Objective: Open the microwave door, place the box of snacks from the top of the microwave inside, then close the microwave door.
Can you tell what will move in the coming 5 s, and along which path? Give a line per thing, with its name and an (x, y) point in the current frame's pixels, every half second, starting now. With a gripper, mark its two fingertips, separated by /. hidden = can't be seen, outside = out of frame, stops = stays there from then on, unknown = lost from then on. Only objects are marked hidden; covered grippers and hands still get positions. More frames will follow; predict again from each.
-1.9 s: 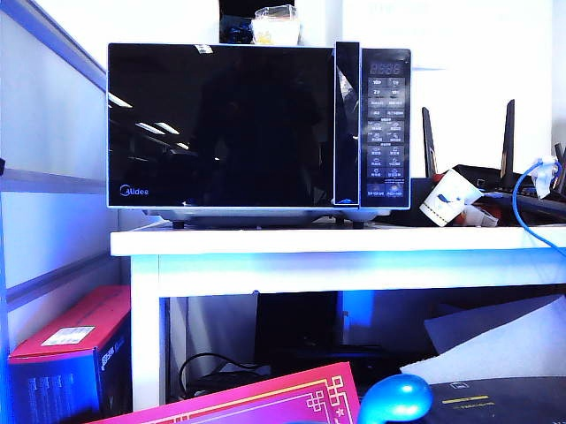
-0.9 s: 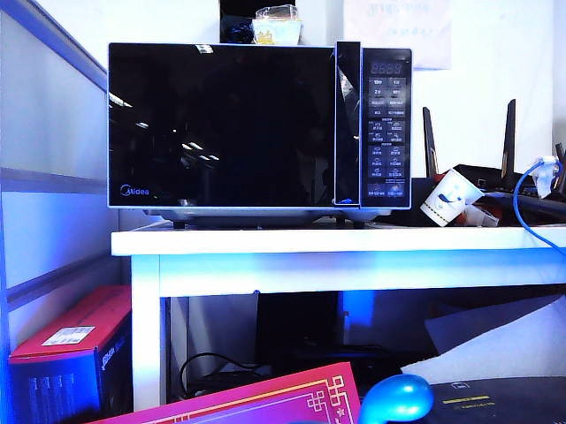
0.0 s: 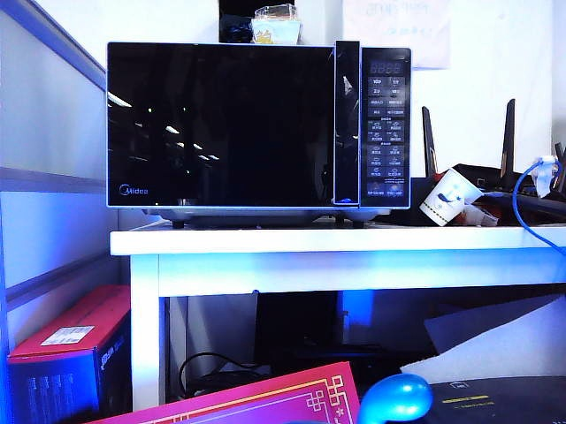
right gripper: outside outside (341, 39)/(376, 44) (323, 79)/(380, 83) (314, 111)/(382, 113) (317, 111)/(369, 113) (325, 106)/(362, 108) (332, 101)/(361, 103) (336, 98)/(363, 99) (330, 91)/(363, 92) (317, 64)/(380, 64)

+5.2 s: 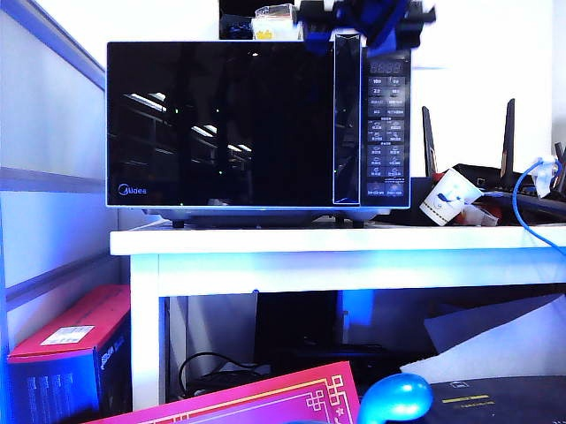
right gripper: (313, 55)/(386, 55) outside outside outside (349, 42)/(372, 62) (343, 38)/(363, 61) (346, 16)/(363, 43) (358, 4)/(369, 23) (372, 36)/(392, 55) (355, 55)/(372, 70) (348, 53)/(360, 71)

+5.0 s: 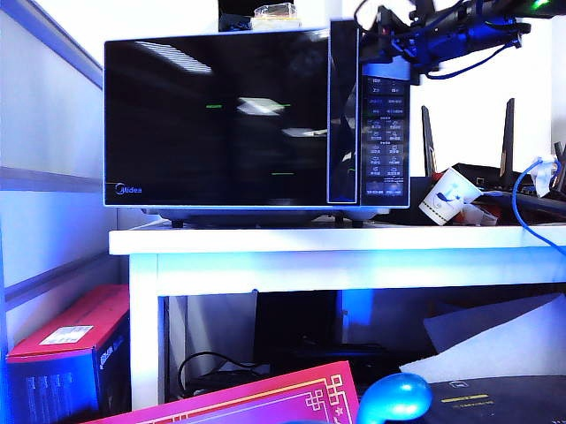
black microwave door: (231, 120) (227, 115) (221, 111) (221, 111) (216, 109) (214, 107) (210, 105) (202, 103) (198, 102) (198, 102) (185, 102)
right gripper: (348, 55)/(361, 72) (339, 39)/(350, 60) (333, 0)/(340, 20) (332, 0)/(339, 17) (322, 0)/(332, 4) (314, 0)/(325, 0) (304, 0)/(316, 0) (298, 0)/(312, 0) (290, 3)/(304, 8) (278, 9)/(293, 23) (259, 10)/(275, 29)
left gripper: outside outside outside outside outside (190, 12)/(193, 8) (197, 36)/(200, 31) (201, 45)/(205, 40) stops

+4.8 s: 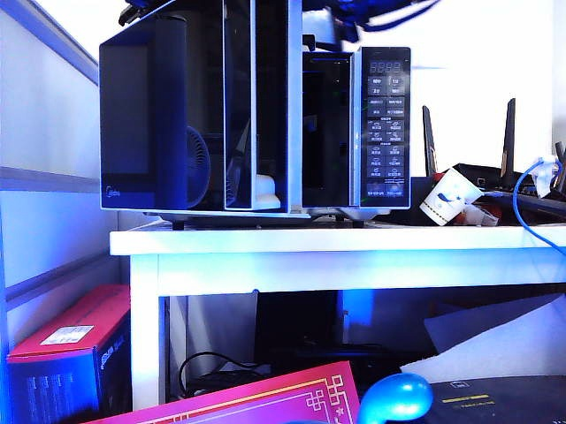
black microwave door: (198, 102) (160, 100) (125, 99) (79, 101) (70, 102) (72, 102) (55, 103) (42, 105) stops
right gripper: (270, 13)/(286, 34) (240, 6)/(257, 21) (222, 0)/(241, 6) outside outside outside outside (235, 24)/(310, 31) (239, 31)/(311, 36) (241, 40)/(311, 43) (256, 42)/(304, 43)
left gripper: (203, 47)/(207, 42) (208, 41)/(211, 36) (210, 41)/(213, 37) (202, 51)/(206, 46) (201, 53)/(204, 49) (200, 54)/(204, 49) (193, 58)/(197, 53) (187, 60)/(191, 56) stops

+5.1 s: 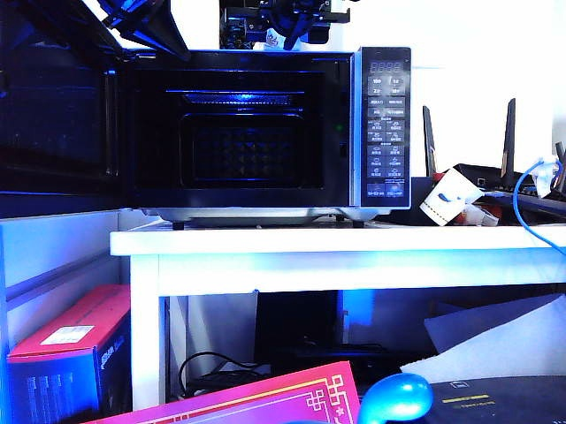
small snack box: (281, 30) (283, 29) (287, 9) hidden hidden hidden hidden hidden (305, 2) (302, 13) (296, 33)
right gripper: (261, 42)/(302, 42) (263, 39)/(302, 39) (265, 7)/(309, 7) outside outside outside outside outside outside (283, 0)/(338, 0) (283, 13)/(333, 12)

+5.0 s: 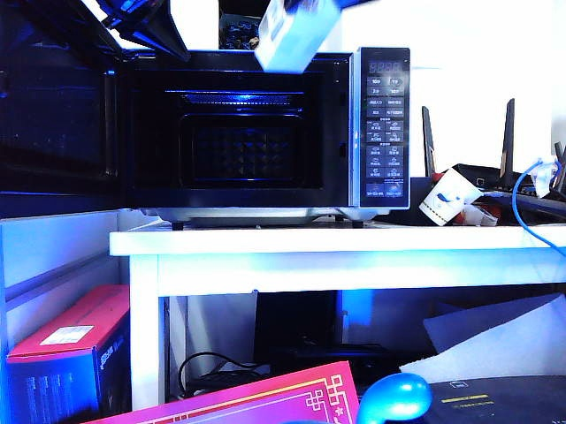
small snack box: (297, 32) (283, 50) (278, 86) (272, 106) (266, 119) (256, 127) (243, 134) (243, 146) (244, 160) (237, 163) (241, 168)
right gripper: (284, 11)/(334, 9) (271, 38)/(320, 40) (265, 76)/(311, 79) (259, 101)/(301, 103) (252, 118)/(292, 120) (241, 131)/(278, 133) (228, 142)/(265, 143) (227, 155)/(263, 156) (228, 168)/(263, 168) (220, 170)/(258, 170) (219, 156)/(265, 157)

